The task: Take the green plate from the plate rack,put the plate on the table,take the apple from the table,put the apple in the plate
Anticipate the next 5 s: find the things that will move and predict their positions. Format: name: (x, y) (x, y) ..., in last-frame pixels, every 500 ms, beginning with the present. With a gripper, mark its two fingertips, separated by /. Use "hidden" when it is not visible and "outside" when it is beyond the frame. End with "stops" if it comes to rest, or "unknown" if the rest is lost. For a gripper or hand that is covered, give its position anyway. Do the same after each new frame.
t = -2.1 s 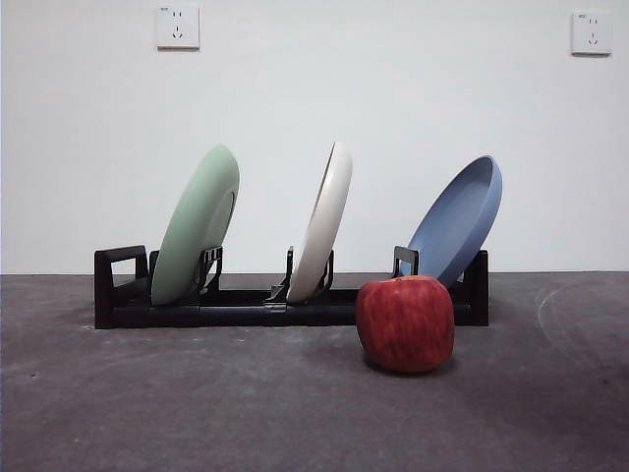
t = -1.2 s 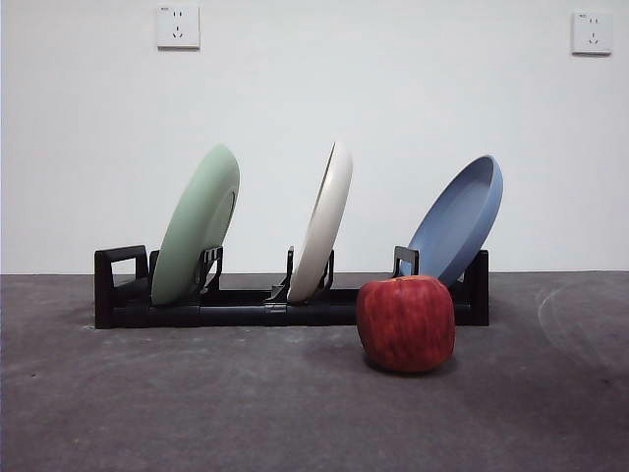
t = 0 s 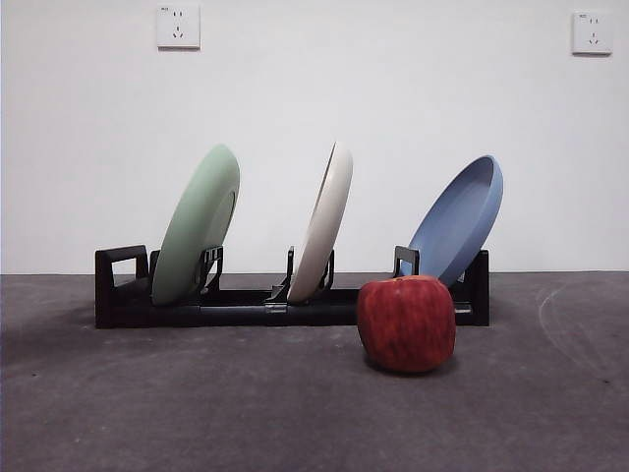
green plate: (196, 224) (196, 224) (196, 224) (196, 224) (194, 223) (191, 222) (200, 93) (166, 15) (118, 56) (133, 247) (164, 326)
left gripper: outside outside (177, 74)/(242, 39) (184, 122)/(246, 99) (196, 163)/(240, 152) (209, 177)/(224, 174) (217, 42)/(228, 41) outside outside (195, 225)/(208, 234) (230, 339)/(241, 350)

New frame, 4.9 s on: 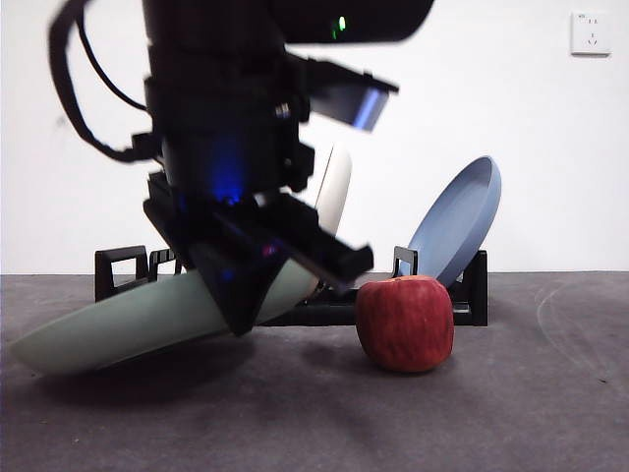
green plate: (165, 316) (162, 365) (165, 354) (168, 361) stops
red apple: (405, 324) (405, 324) (405, 324) (405, 324) (405, 324) (405, 324) (405, 324) (405, 324) (414, 319) (295, 193) (192, 217)
left gripper: (230, 324)/(240, 335) (231, 392)/(246, 405) (188, 324)/(249, 343) outside outside outside outside outside outside outside outside
right gripper: outside outside outside outside (439, 110)/(525, 147) (383, 195)/(471, 215) (364, 262)/(451, 267) (367, 300)/(454, 297) (382, 310)/(459, 300) (263, 173)/(342, 188) (156, 199)/(242, 211)

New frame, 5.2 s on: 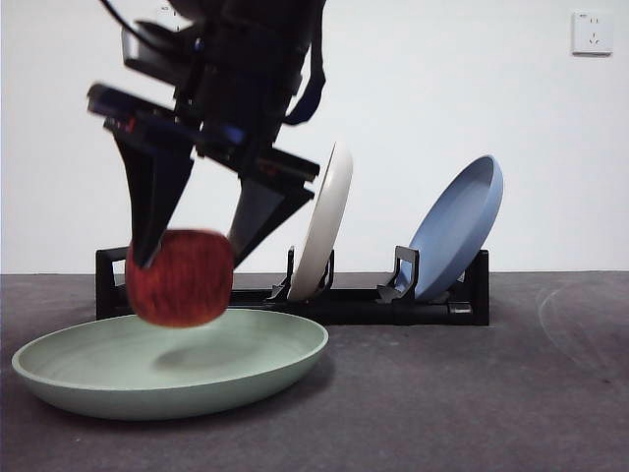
red apple: (180, 278) (185, 311) (180, 312) (181, 319) (183, 323) (177, 322) stops
right gripper: (143, 266)/(230, 266) (147, 304)/(234, 294) (143, 304)/(231, 294) (144, 311)/(231, 301) (144, 319)/(238, 311) (148, 269)/(246, 273) outside outside outside outside outside

